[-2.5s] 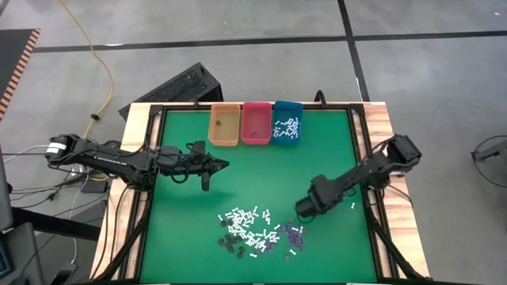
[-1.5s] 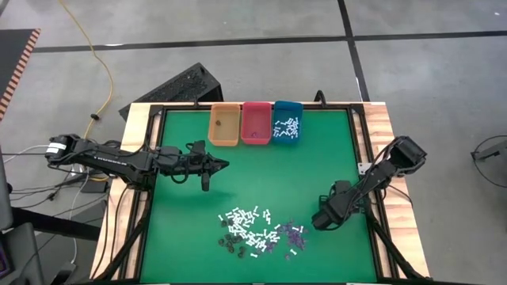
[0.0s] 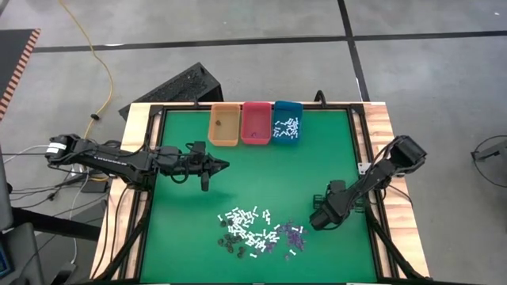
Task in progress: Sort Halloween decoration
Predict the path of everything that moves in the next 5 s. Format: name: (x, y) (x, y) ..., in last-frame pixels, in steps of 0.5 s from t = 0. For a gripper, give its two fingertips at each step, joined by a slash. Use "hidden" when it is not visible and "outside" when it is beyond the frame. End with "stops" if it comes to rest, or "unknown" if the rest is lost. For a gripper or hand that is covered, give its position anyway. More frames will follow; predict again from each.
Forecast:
robot's left gripper: (229, 164)/(229, 164) (229, 165)/(229, 165) (229, 166)/(229, 166) (229, 163)/(229, 163) (229, 161)/(229, 161) (229, 161)/(229, 161) (229, 161)/(229, 161) (229, 161)/(229, 161) (229, 168)/(229, 168) (222, 175)/(222, 175) (220, 178)/(220, 178)
robot's right gripper: (338, 201)/(339, 201) (340, 202)/(345, 201) (349, 212)/(357, 206) (348, 213)/(355, 206) (343, 213)/(348, 207) (345, 209)/(345, 209) (324, 197)/(325, 196) (295, 142)/(296, 141) (285, 122)/(288, 118) (279, 157)/(282, 149) (263, 202)/(268, 195)

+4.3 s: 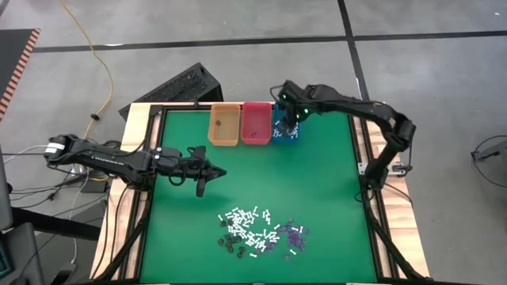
small white bone: (268, 213) hidden hidden hidden hidden hidden hidden hidden hidden (287, 125) (287, 125)
robot's left gripper: (226, 172)/(226, 172) (220, 175)/(220, 175) (219, 180)/(219, 180) (219, 180)/(219, 180) (219, 178)/(219, 178) (219, 178)/(219, 178) (215, 174)/(215, 174) (215, 173)/(215, 173) stops
robot's right gripper: (282, 129)/(287, 123) (263, 188)/(267, 179) (267, 212)/(272, 205) (267, 215)/(272, 209) (271, 212)/(272, 211) (269, 200)/(269, 200) (280, 135)/(280, 135) (288, 126)/(291, 122) (270, 162)/(273, 154) (263, 210)/(261, 200) (263, 217)/(259, 208)

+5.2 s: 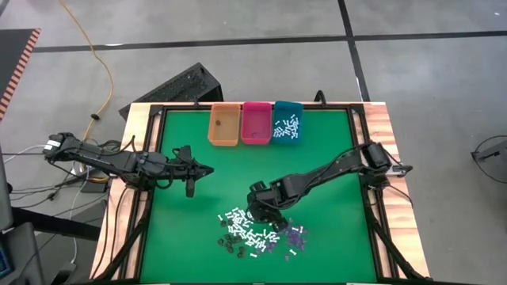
robot's right gripper: (263, 218)/(258, 210) (267, 219)/(262, 211) (265, 218)/(264, 215) (263, 209)/(263, 209) (268, 163)/(268, 163) (288, 121)/(288, 120) (289, 122)/(293, 116) (263, 174)/(262, 166) (253, 203)/(250, 194) (255, 213)/(250, 206) (260, 214)/(255, 207)

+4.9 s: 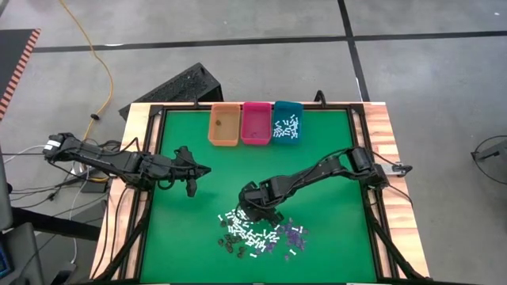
robot's right gripper: (260, 214)/(255, 207) (259, 212)/(257, 210) (258, 205)/(258, 204) (264, 162)/(264, 161) (287, 120)/(288, 118) (275, 135)/(277, 129) (250, 196)/(249, 188) (256, 220)/(256, 212) (256, 213)/(256, 211) (257, 197)/(257, 197) (280, 137)/(280, 137)

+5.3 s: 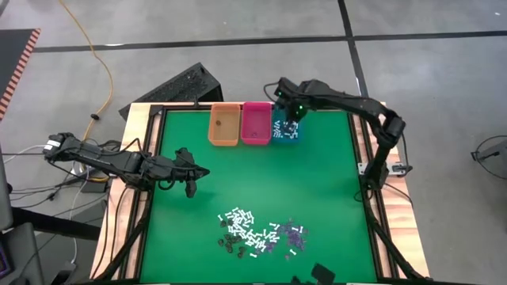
robot's right gripper: (291, 119)/(292, 117) (288, 123)/(291, 118) (284, 165)/(285, 159) (294, 213)/(296, 206) (296, 218)/(298, 211) (293, 225)/(293, 217) (292, 225)/(292, 218) (289, 220)/(289, 219) (274, 185)/(274, 185) (262, 130)/(263, 129) (248, 151)/(249, 146)

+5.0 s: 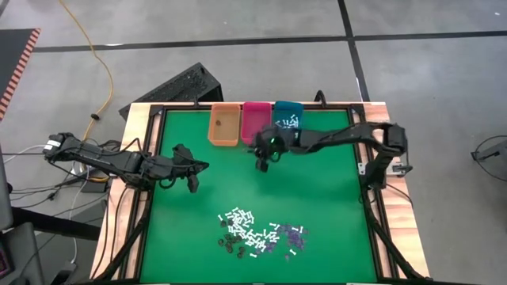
robot's right gripper: (248, 151)/(249, 146) (240, 152)/(243, 145) (243, 153)/(245, 147) (245, 153)/(246, 149) (245, 152)/(245, 152) (242, 165)/(242, 165) (249, 150)/(249, 148) (234, 160)/(234, 158) (238, 161)/(241, 155) (240, 158)/(245, 150) (241, 159)/(246, 153)

